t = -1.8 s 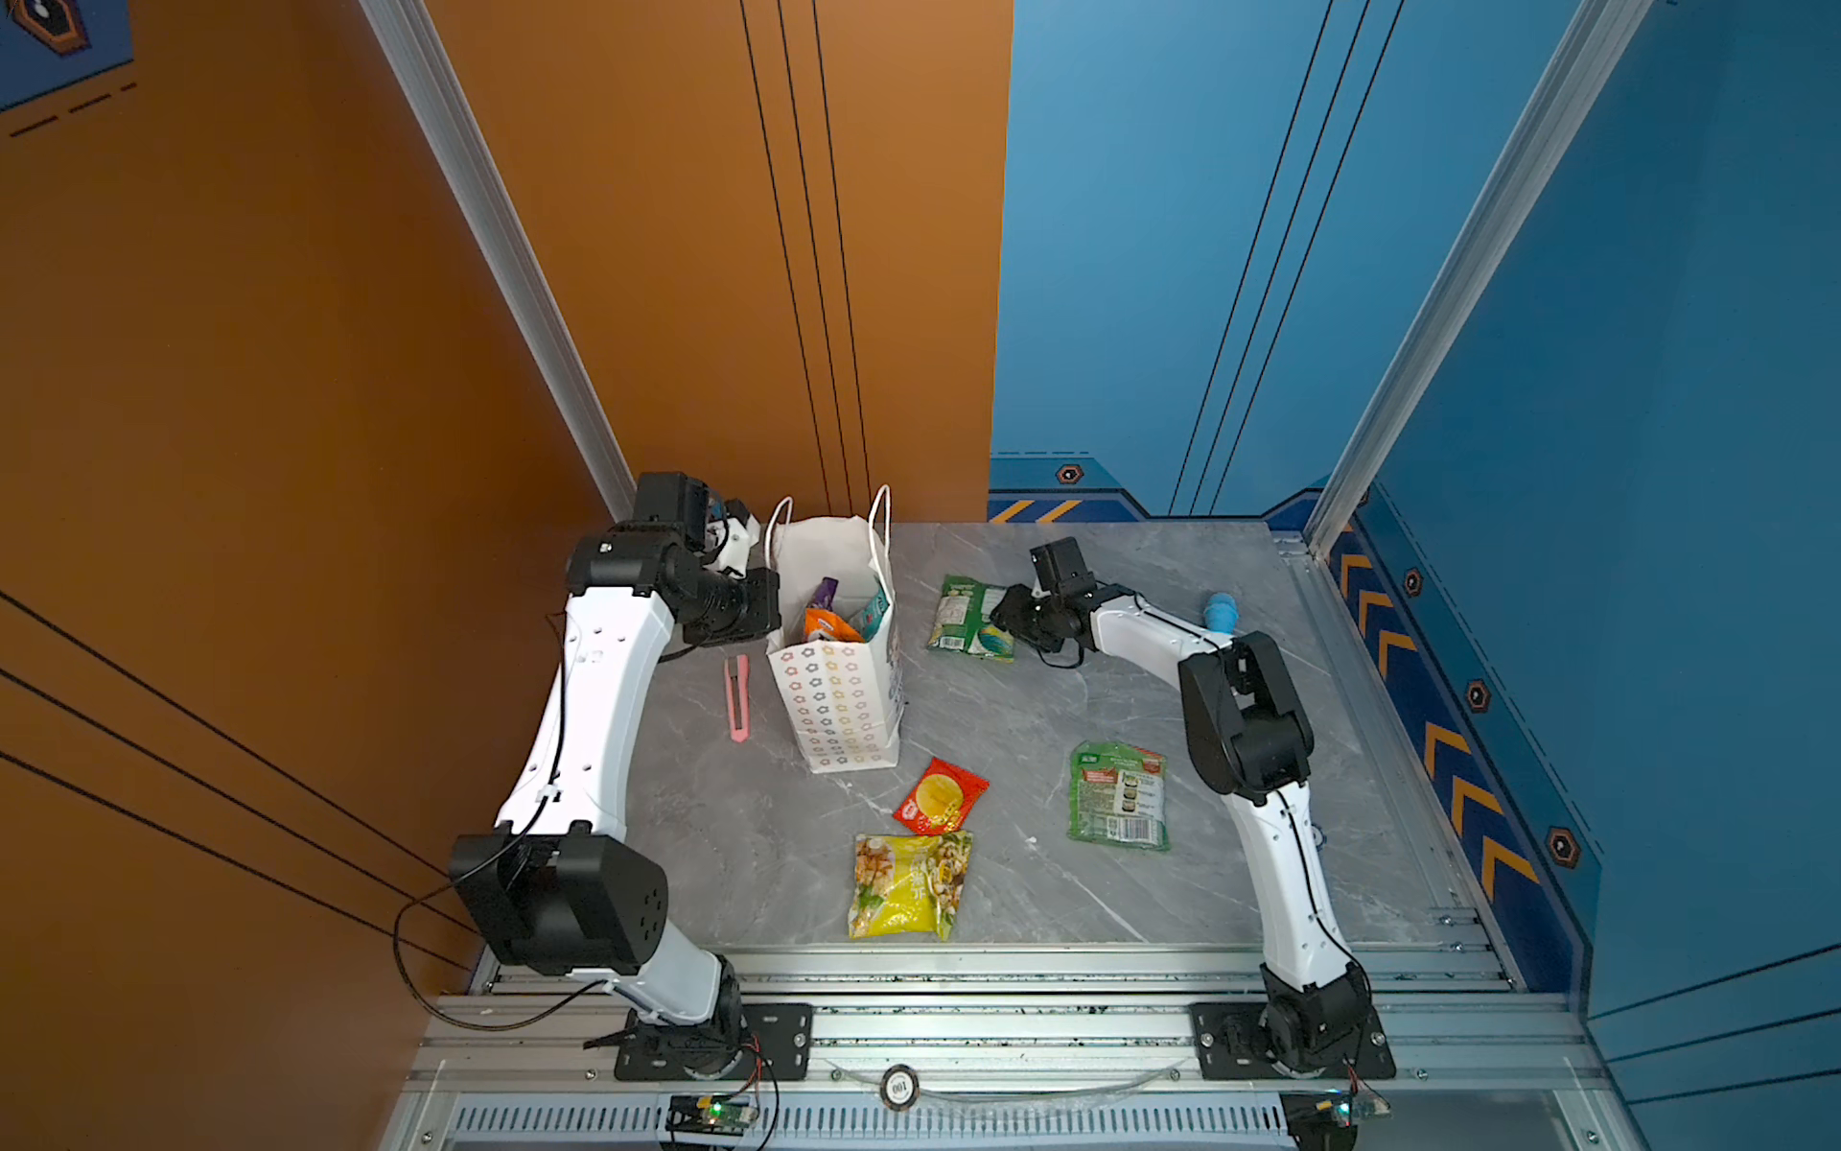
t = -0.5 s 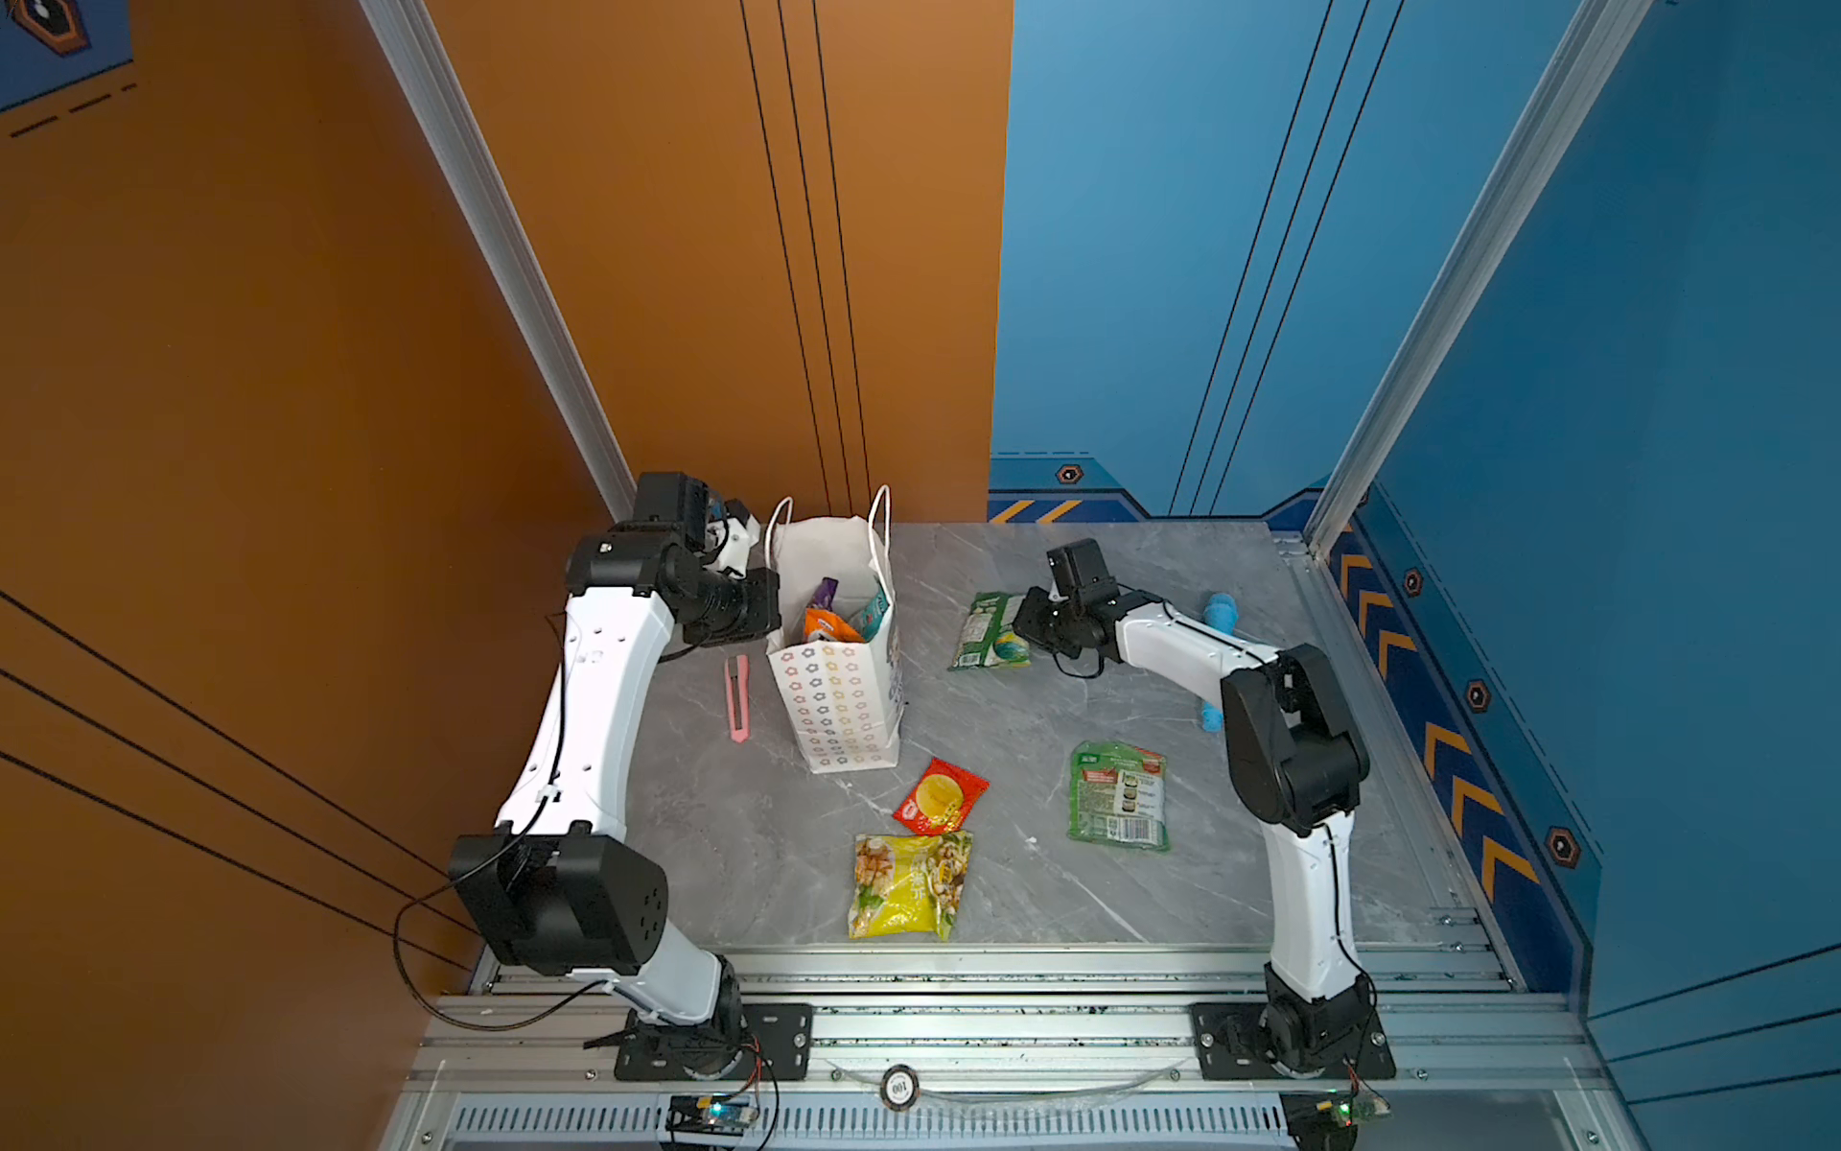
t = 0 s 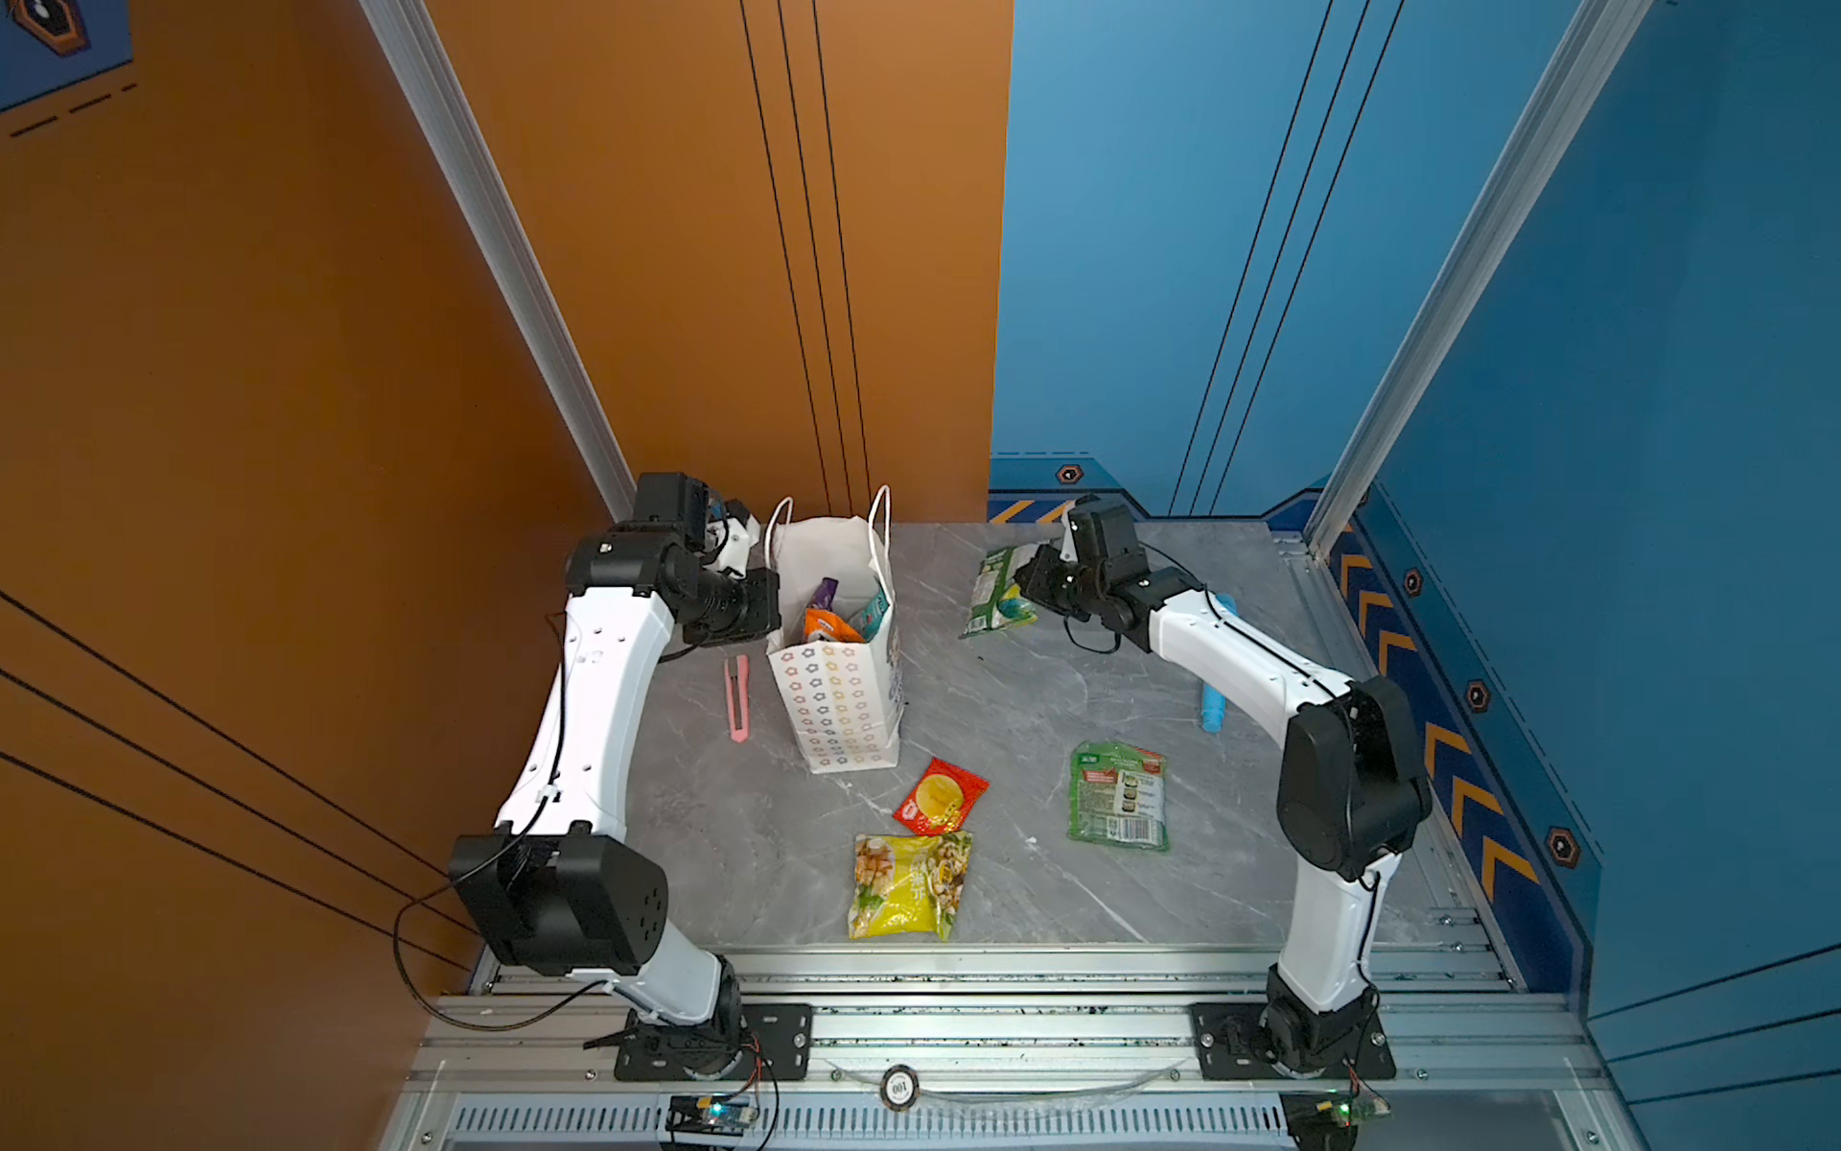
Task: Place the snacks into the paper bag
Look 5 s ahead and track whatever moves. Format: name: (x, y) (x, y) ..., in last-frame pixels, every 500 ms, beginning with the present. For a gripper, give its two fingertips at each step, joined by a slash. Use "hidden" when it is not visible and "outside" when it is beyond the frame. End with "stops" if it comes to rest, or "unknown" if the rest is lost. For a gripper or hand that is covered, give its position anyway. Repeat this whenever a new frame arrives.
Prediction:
green and yellow Fox's candy bag: (1004, 590) (989, 521) (946, 659) (946, 659) (946, 659) (943, 659) (936, 659) (932, 659) (952, 619) (969, 541) (952, 450)
robot's right gripper: (1018, 575)/(1025, 579) (1002, 513)/(1009, 517) (986, 436)/(987, 437) (993, 536)/(1023, 548) (966, 627)/(1002, 642) (956, 644)/(988, 657) (942, 660)/(967, 670) (950, 664)/(953, 665) (967, 617)/(970, 619) (987, 544)/(990, 546) (979, 474)/(983, 475)

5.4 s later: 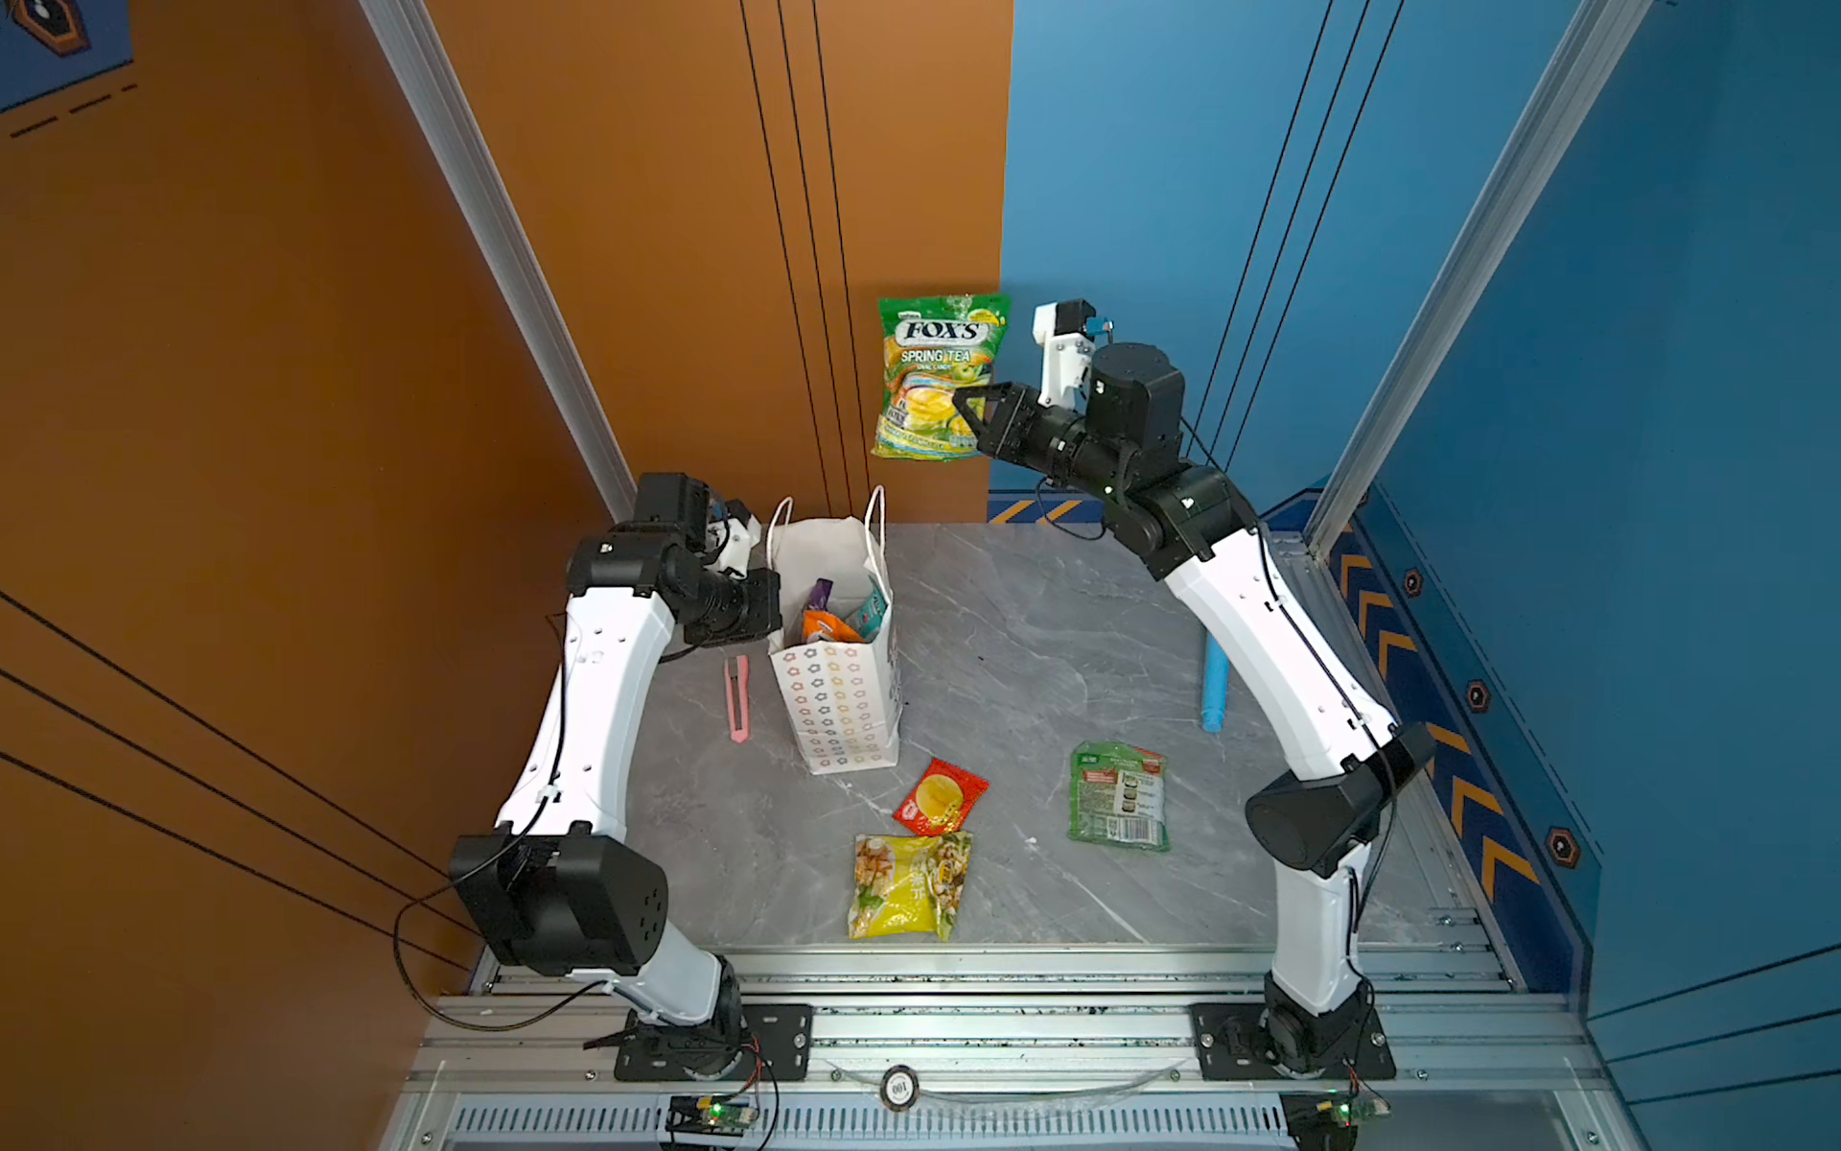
green and yellow Fox's candy bag: (938, 377) (857, 418) (814, 459) (840, 488) (880, 495) (869, 519) (840, 547) (827, 567) (815, 599) (800, 624) (800, 624)
robot's right gripper: (956, 397)/(960, 399) (864, 442)/(868, 443) (834, 461)/(838, 462) (860, 509)/(864, 510) (910, 501)/(914, 502) (892, 528)/(897, 529) (855, 562)/(860, 562) (835, 583)/(839, 584) (848, 559)/(876, 565) (957, 552)/(985, 560) (993, 738)/(1024, 746)

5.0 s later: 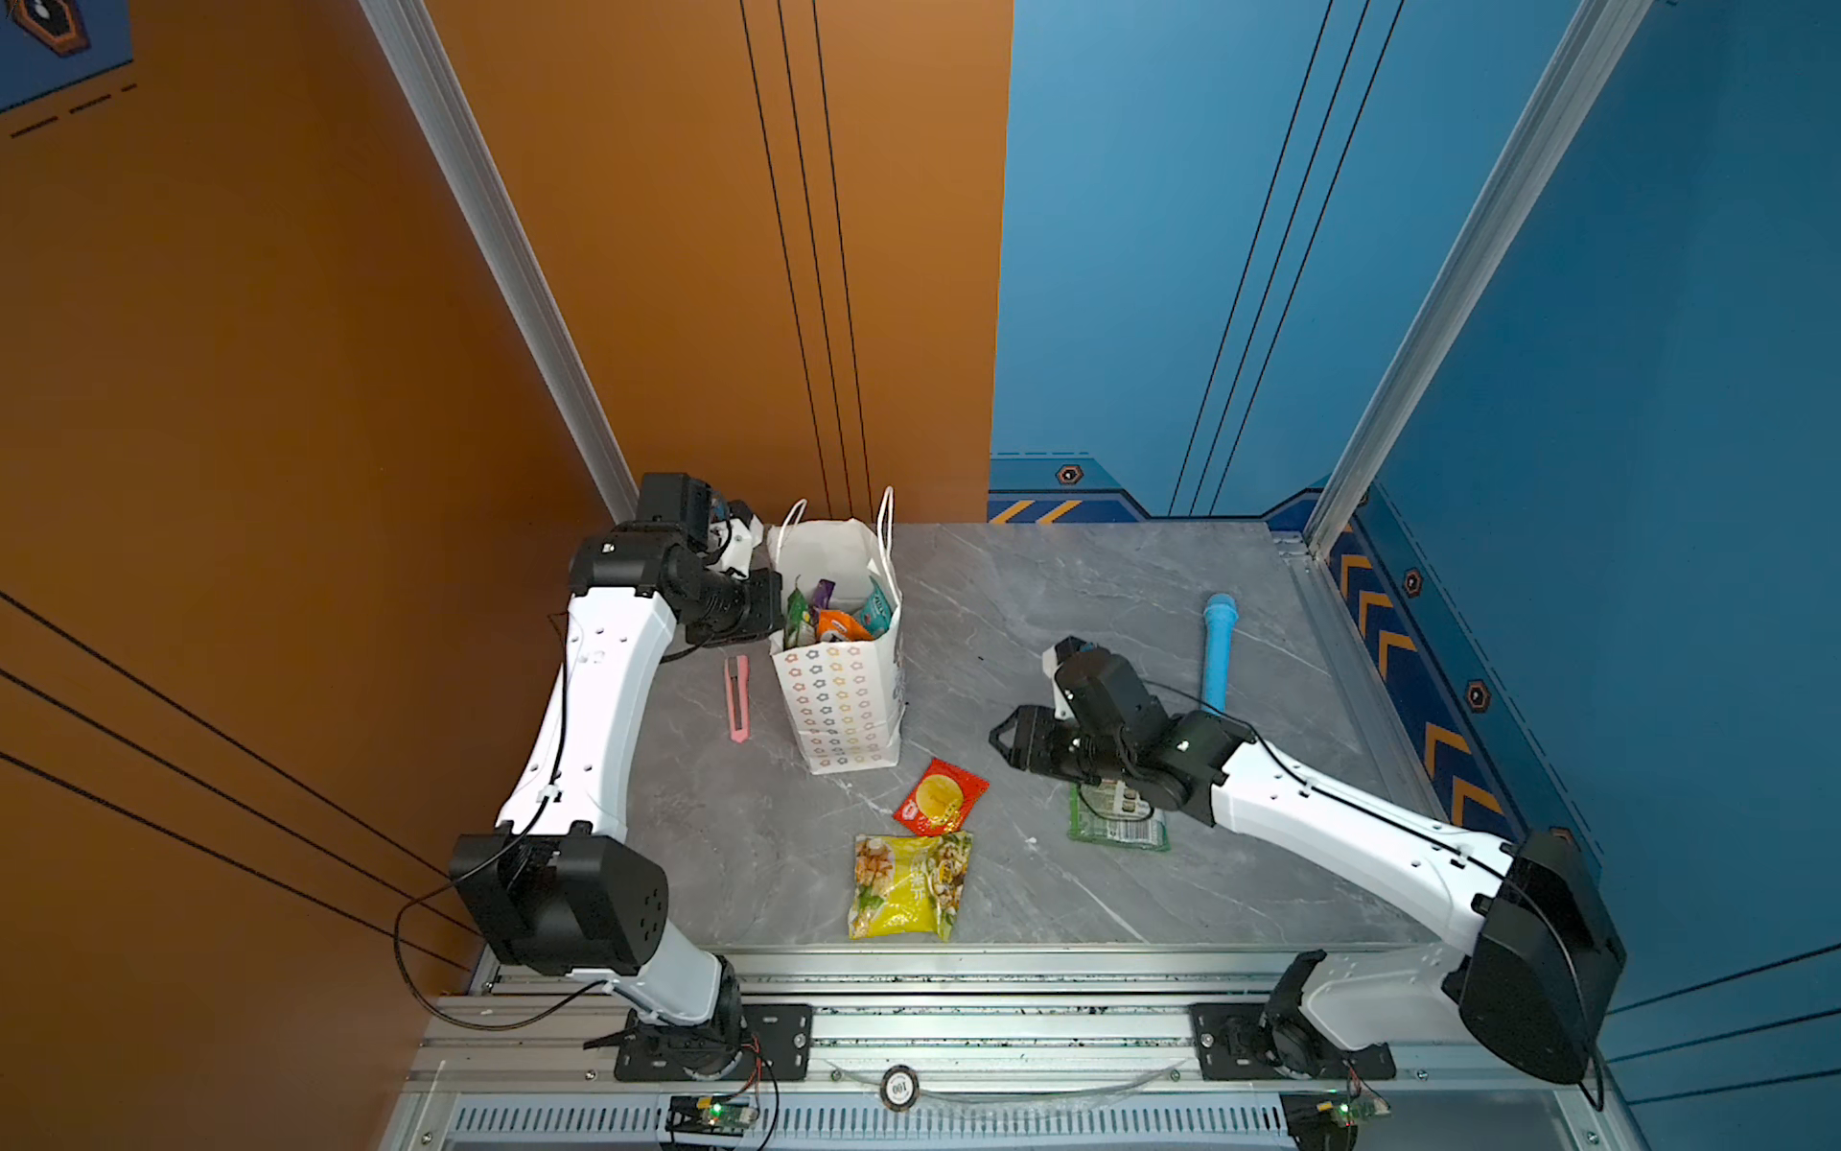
yellow snack bag: (909, 886) (909, 886) (904, 888) (899, 885) (920, 826) (933, 738) (950, 641) (937, 561) (909, 562) (877, 563) (841, 553)
robot's right gripper: (993, 737)/(1024, 746) (967, 821)/(996, 835) (948, 851)/(973, 866) (947, 853)/(949, 854) (946, 778)/(947, 779) (959, 714)/(960, 714) (966, 608)/(967, 609) (951, 528)/(952, 528) (925, 521)/(926, 521) (893, 520)/(893, 520) (845, 516)/(846, 516)

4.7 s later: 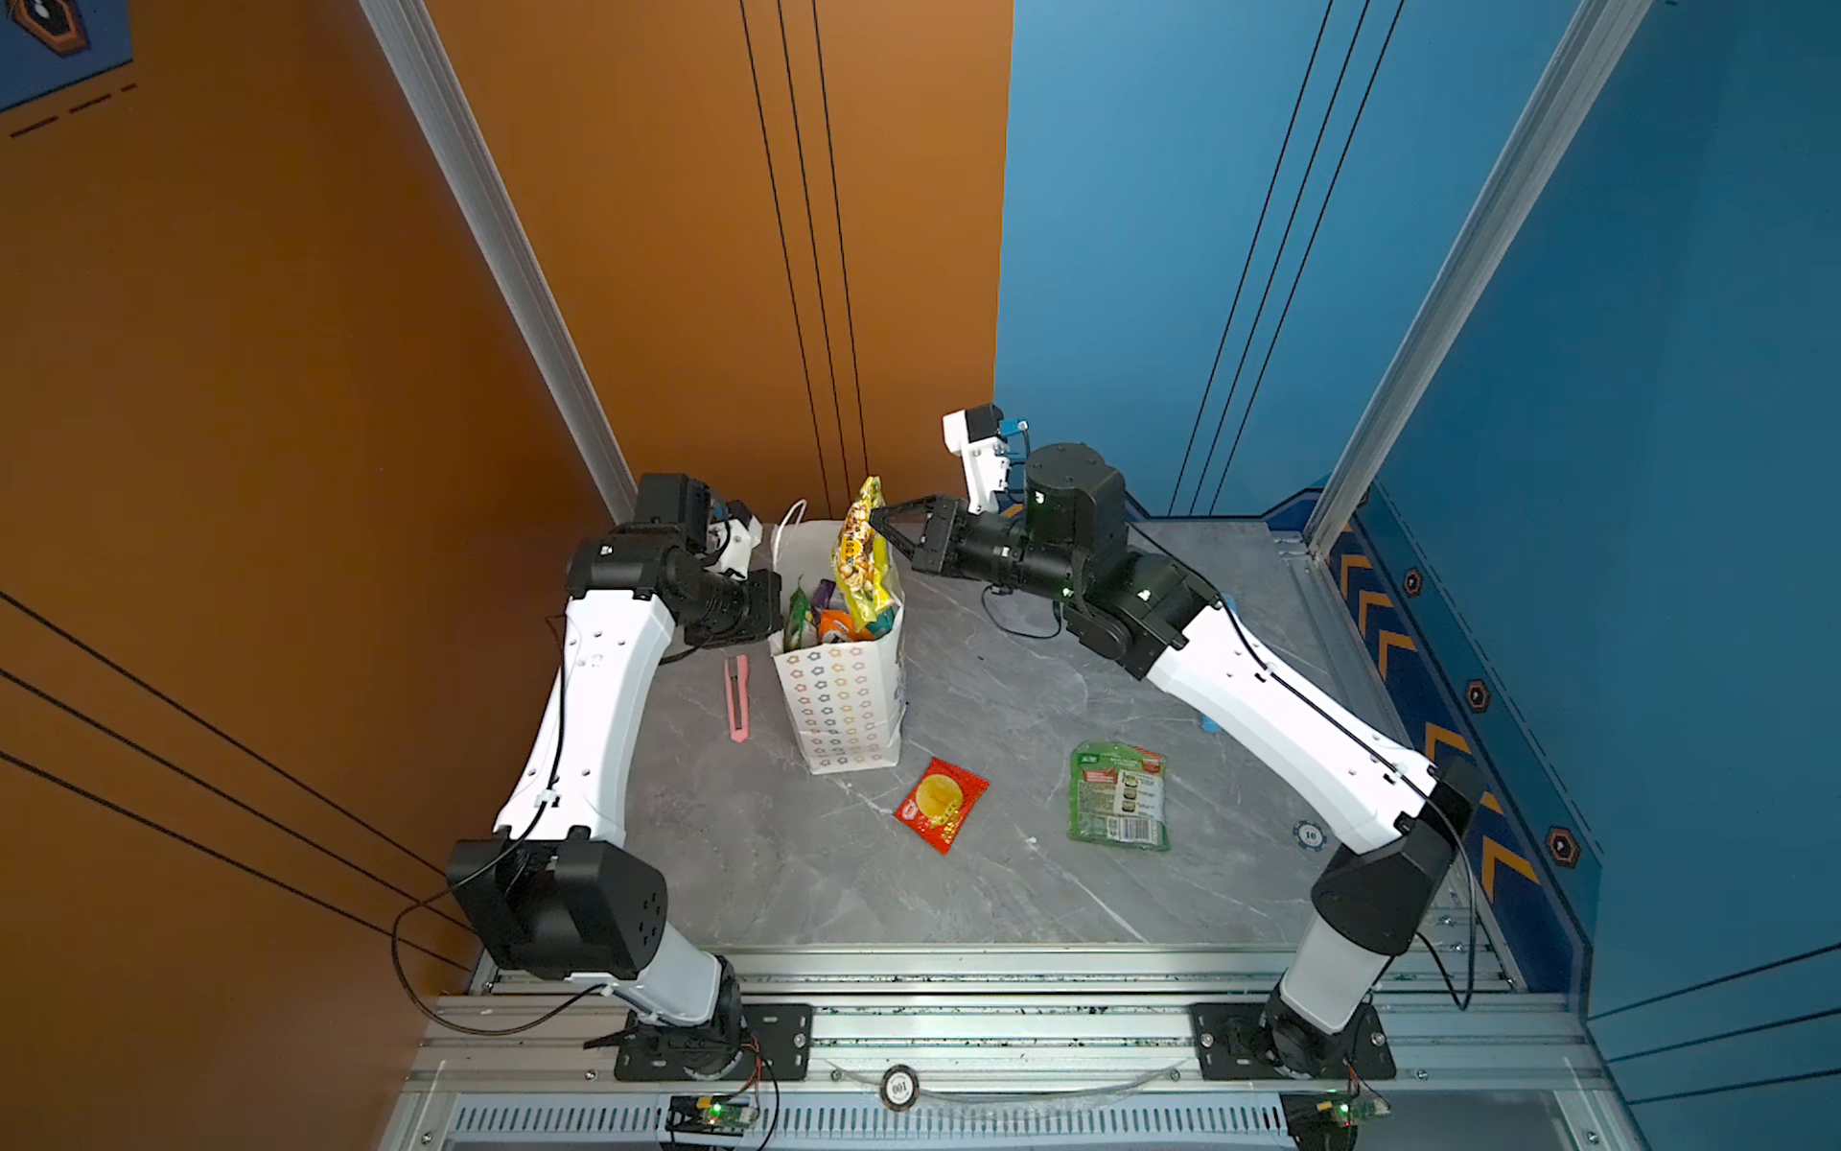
yellow snack bag: (863, 558) (826, 550) (844, 533) (858, 544) (834, 562) (824, 575) (840, 597) (850, 610) stops
robot's right gripper: (873, 518)/(874, 518) (829, 509)/(830, 510) (835, 487)/(836, 487) (892, 492)/(893, 492) (854, 518)/(855, 518) (834, 532)/(835, 533) (835, 530)/(856, 538) (912, 497)/(937, 505) (1076, 661)/(1119, 675) (1162, 758)/(1204, 783) (1146, 788)/(1185, 811)

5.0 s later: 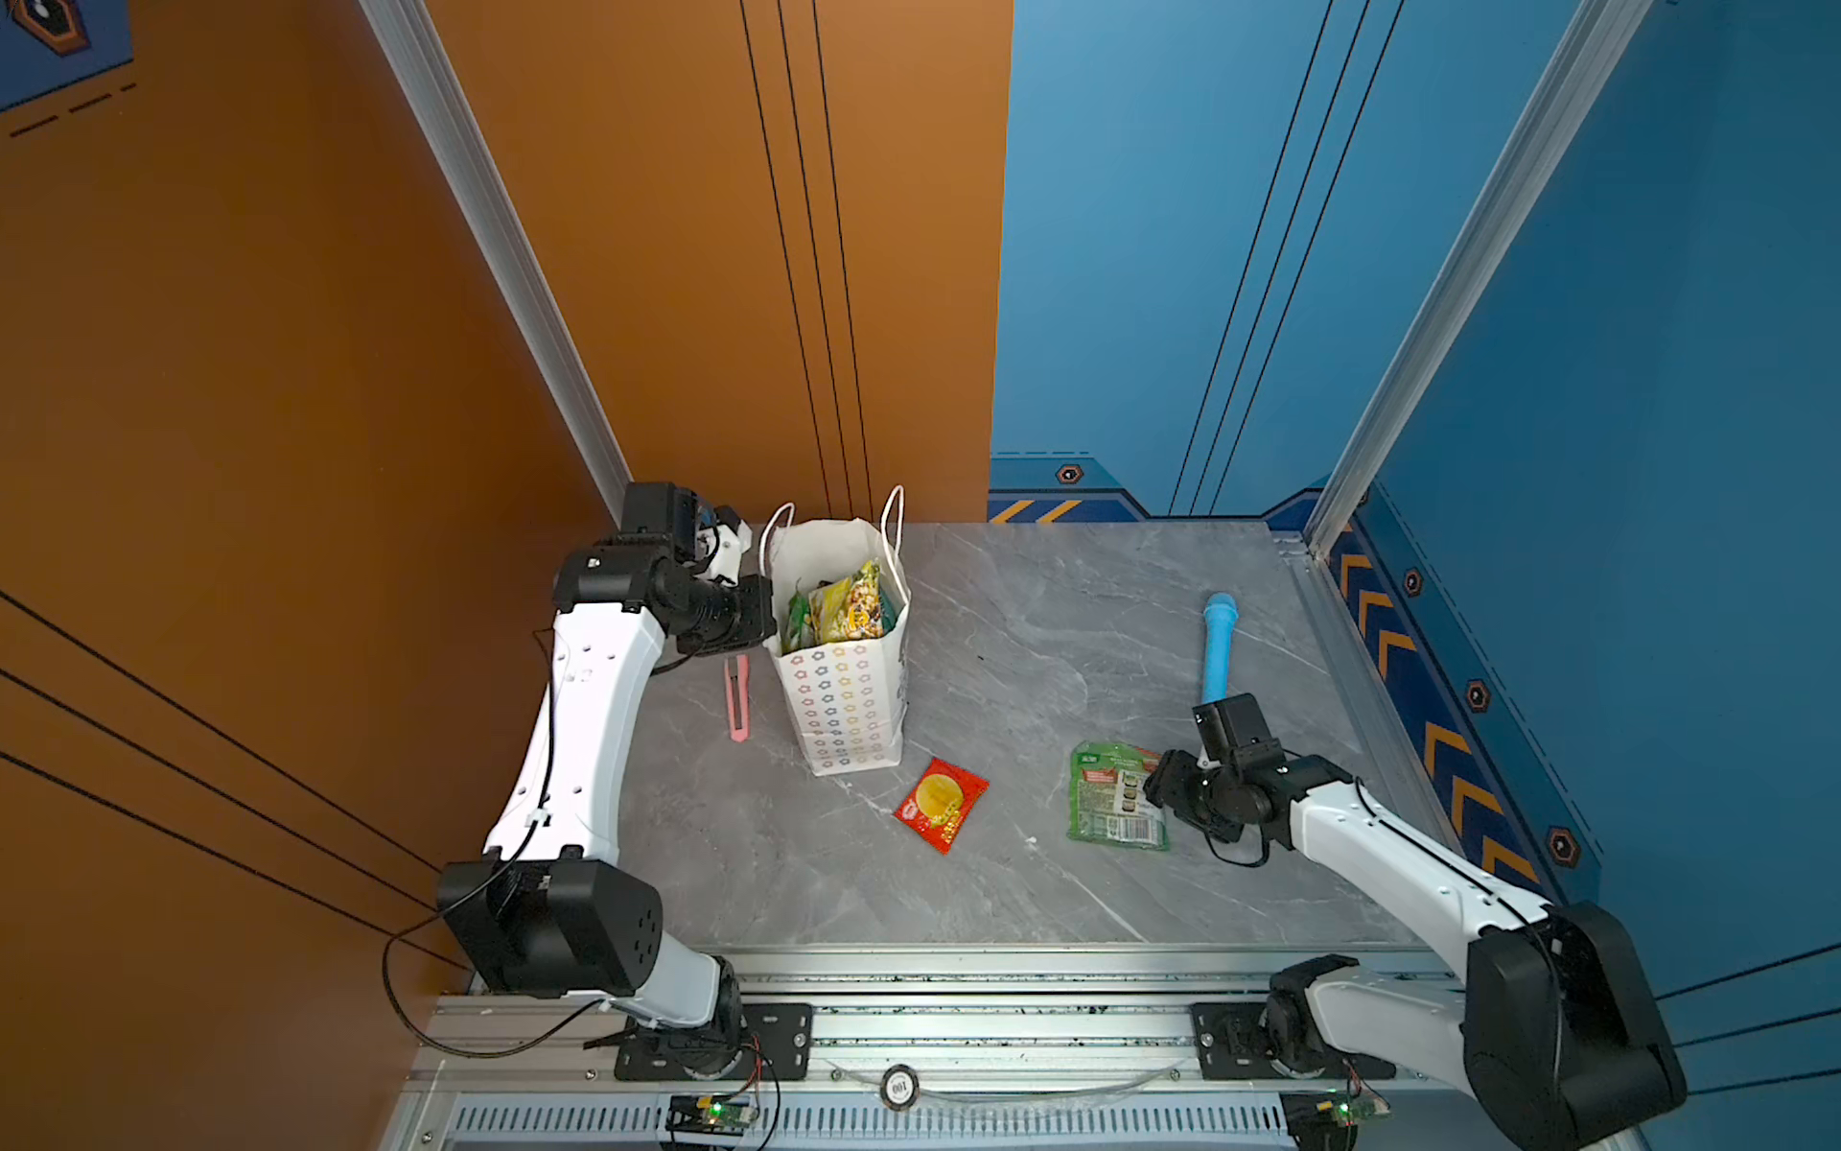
green snack pouch with white label: (1119, 797) (1113, 793) (1107, 788) (1101, 735) (1052, 640) (949, 562) (868, 548) (839, 563) (828, 576) (817, 593) (823, 601)
robot's right gripper: (1146, 788)/(1185, 811) (1132, 800)/(1165, 816) (1136, 794)/(1140, 796) (1131, 742)/(1133, 743) (1106, 622)/(1108, 623) (991, 552)/(994, 553) (891, 527)/(894, 527) (886, 541)/(889, 540) (873, 563)/(876, 563) (863, 580)/(865, 579) (839, 574)/(874, 570)

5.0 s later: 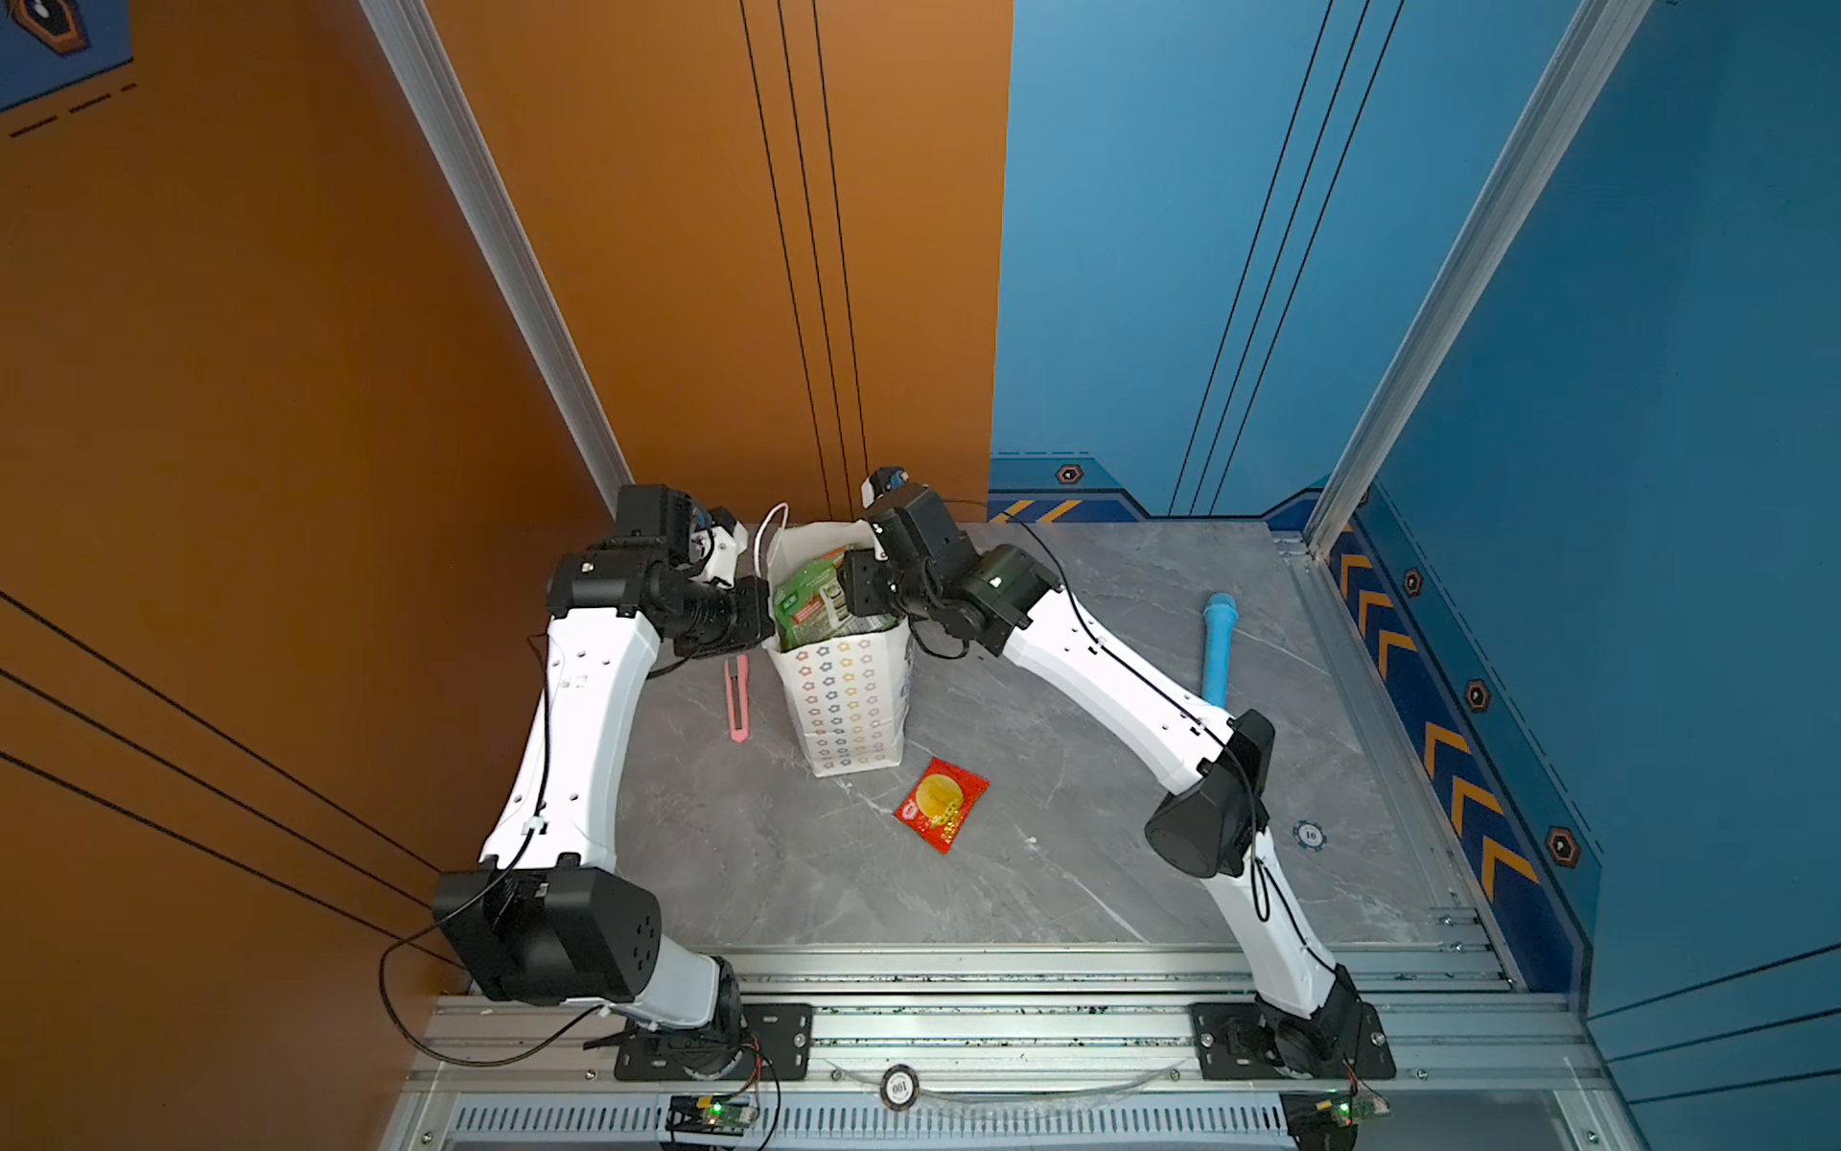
small red snack packet: (941, 806) (941, 806) (941, 806) (941, 806) (941, 806) (938, 806) (935, 806) (971, 739) (995, 662) (972, 567) (866, 541)
robot's right gripper: (839, 574)/(874, 570) (869, 535)/(909, 531) (957, 689)/(1009, 680) (994, 789)/(1024, 794) (978, 794)/(1002, 802) (964, 783)/(982, 791) (970, 786)/(971, 786) (981, 709)/(982, 709) (1004, 638)/(1005, 638) (981, 549)/(982, 549) (878, 520)/(879, 521)

